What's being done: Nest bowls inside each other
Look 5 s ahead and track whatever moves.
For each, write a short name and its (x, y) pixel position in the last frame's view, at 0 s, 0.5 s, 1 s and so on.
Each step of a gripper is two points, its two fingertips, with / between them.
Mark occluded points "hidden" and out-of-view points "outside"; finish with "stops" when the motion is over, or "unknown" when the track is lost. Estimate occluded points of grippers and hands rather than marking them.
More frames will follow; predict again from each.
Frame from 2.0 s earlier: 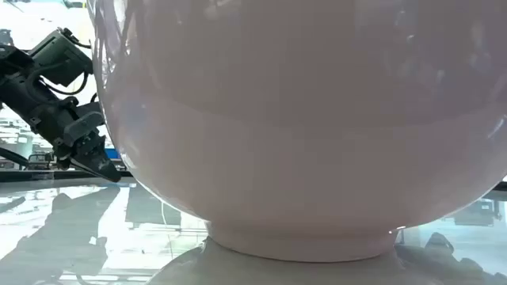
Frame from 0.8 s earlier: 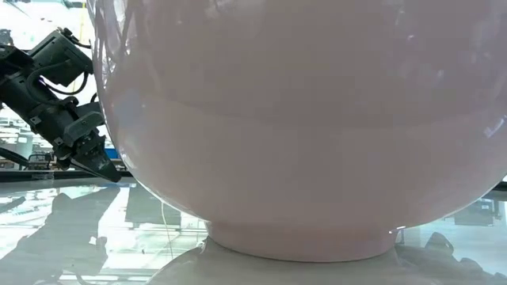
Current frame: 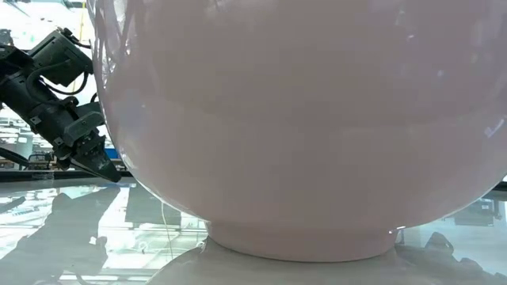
left gripper: (117, 180)/(127, 173) (117, 180)/(127, 173) (117, 180)/(127, 173) (117, 180)/(127, 173) (117, 180)/(127, 173) (58, 169)/(139, 175) (51, 169)/(144, 173) (42, 88)/(103, 90) outside outside outside

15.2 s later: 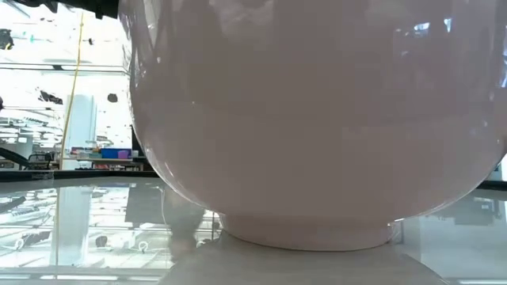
left gripper: outside outside (49, 44)/(79, 78) (12, 66)/(61, 84) (1, 93)/(46, 103) (0, 99)/(48, 107) (0, 99)/(55, 106) stops

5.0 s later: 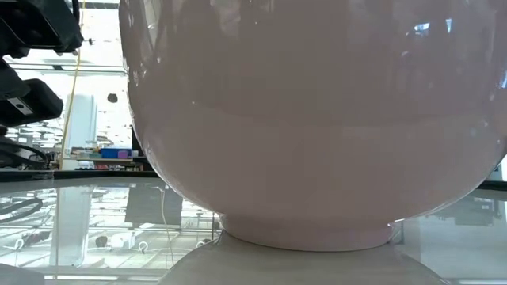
pink ceramic bowl: (316, 112) (316, 112) (316, 112) (316, 112) (316, 112) (316, 112) (299, 112) (288, 112) stops
left gripper: (0, 99)/(53, 107) (0, 99)/(53, 107) (0, 99)/(54, 108) (0, 99)/(54, 108) (0, 99)/(54, 108) (0, 99)/(54, 108) (0, 99)/(54, 108) (3, 102)/(57, 105) (9, 107)/(63, 98) (15, 111)/(69, 92) (14, 113)/(71, 99)

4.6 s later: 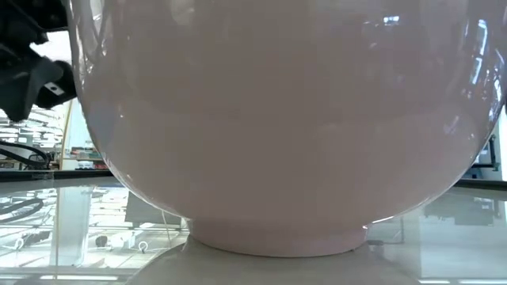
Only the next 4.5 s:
left gripper: (16, 112)/(70, 90) (14, 113)/(71, 101) (12, 115)/(73, 112) outside outside outside outside outside outside outside

